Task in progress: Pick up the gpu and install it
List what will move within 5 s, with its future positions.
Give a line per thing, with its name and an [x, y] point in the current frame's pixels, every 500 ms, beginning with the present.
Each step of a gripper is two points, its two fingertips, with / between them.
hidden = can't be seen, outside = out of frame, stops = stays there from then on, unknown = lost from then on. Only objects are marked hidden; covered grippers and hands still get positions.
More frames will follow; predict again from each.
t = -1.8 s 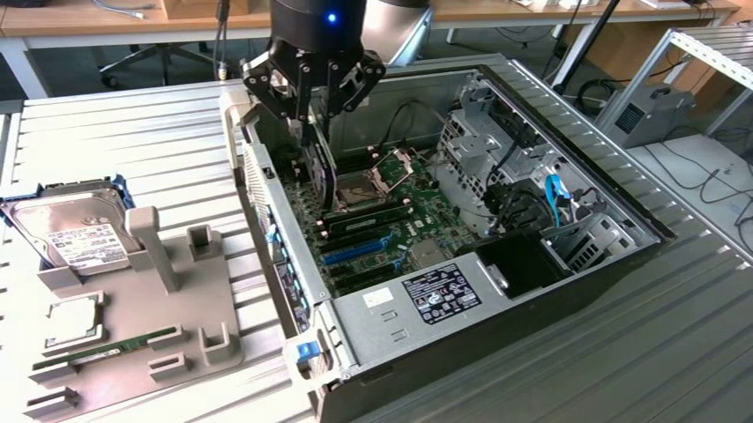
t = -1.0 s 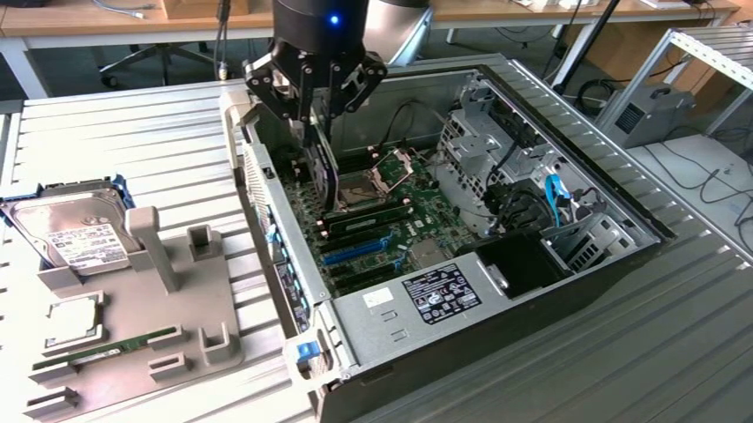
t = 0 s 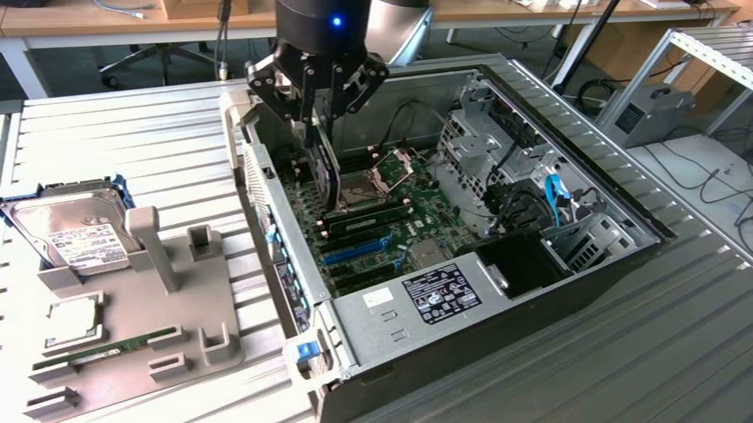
gripper: [324, 140]/[310, 142] [325, 140]/[311, 142] [326, 140]/[311, 142] [327, 140]/[313, 143] [328, 141]/[314, 143] [330, 141]/[316, 143] [333, 141]/[319, 143] stops

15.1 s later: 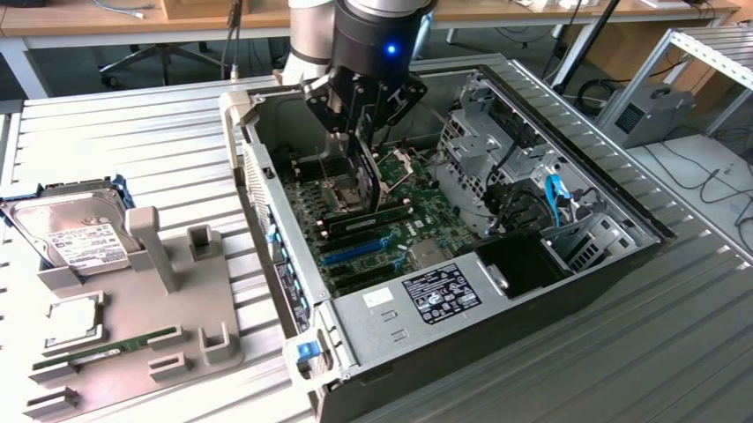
graphics card: [365, 168] [365, 168] [366, 168] [367, 168] [368, 168] [371, 169] [374, 169] [376, 169] [380, 169] [383, 170] [387, 170]
gripper: [363, 148]/[351, 151] [364, 149]/[351, 151] [365, 149]/[352, 151] [365, 149]/[353, 151] [366, 150]/[354, 152] [368, 150]/[356, 152] [373, 150]/[360, 152] [375, 151]/[363, 153] [378, 151]/[366, 153] [380, 151]/[368, 153] [385, 151]/[373, 153]

